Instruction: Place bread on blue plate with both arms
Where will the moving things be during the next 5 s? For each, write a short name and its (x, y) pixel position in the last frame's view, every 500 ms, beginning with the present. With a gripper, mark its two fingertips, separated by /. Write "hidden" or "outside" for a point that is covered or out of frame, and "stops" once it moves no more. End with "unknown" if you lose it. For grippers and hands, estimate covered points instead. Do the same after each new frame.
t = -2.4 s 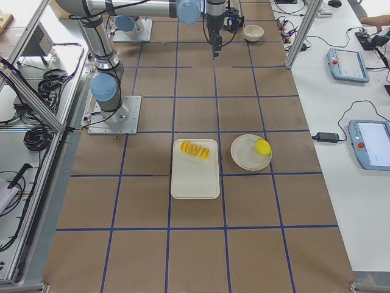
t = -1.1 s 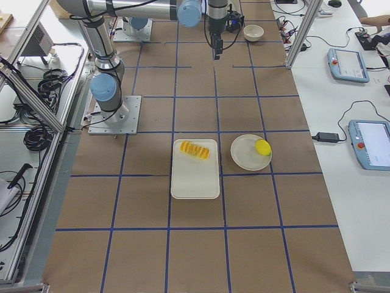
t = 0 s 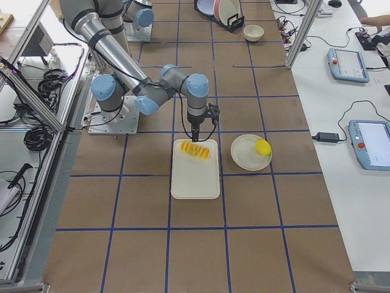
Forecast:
yellow ridged bread: (195, 150) (195, 150) (195, 151) (196, 154) (199, 149) (212, 123) (218, 90) (219, 54) (210, 51) (211, 52) (216, 51)
blue plate: (207, 5) (207, 5) (207, 5) (207, 3) (207, 0) hidden hidden (215, 23) (223, 50) (223, 64) (222, 64)
left gripper: (195, 142)/(196, 134) (191, 153)/(193, 143) (189, 159)/(191, 149) (190, 156)/(192, 150) (193, 151)/(195, 144) (208, 125)/(208, 119) (213, 92)/(213, 86) (215, 57)/(214, 52) (206, 53)/(206, 48) (206, 54)/(206, 49) (213, 54)/(212, 48)
right gripper: outside outside outside outside outside outside outside (215, 12)/(215, 9) (223, 39)/(223, 36) (222, 54)/(222, 56) (221, 53)/(221, 57)

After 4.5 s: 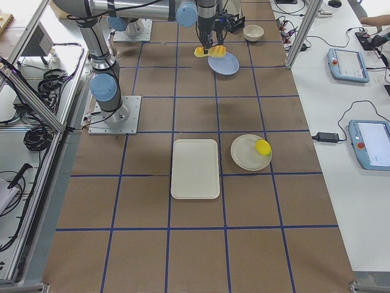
yellow ridged bread: (210, 52) (216, 51) (220, 52) (223, 57) (225, 61) (223, 63) stops
left gripper: (206, 54)/(206, 49) (212, 54)/(212, 48) (217, 55)/(216, 49) (219, 59)/(219, 54) (221, 64)/(220, 59) (221, 63)/(221, 58) (224, 59)/(223, 54) (227, 55)/(225, 49) (224, 53)/(223, 47) (216, 53)/(216, 47) (209, 53)/(209, 47)

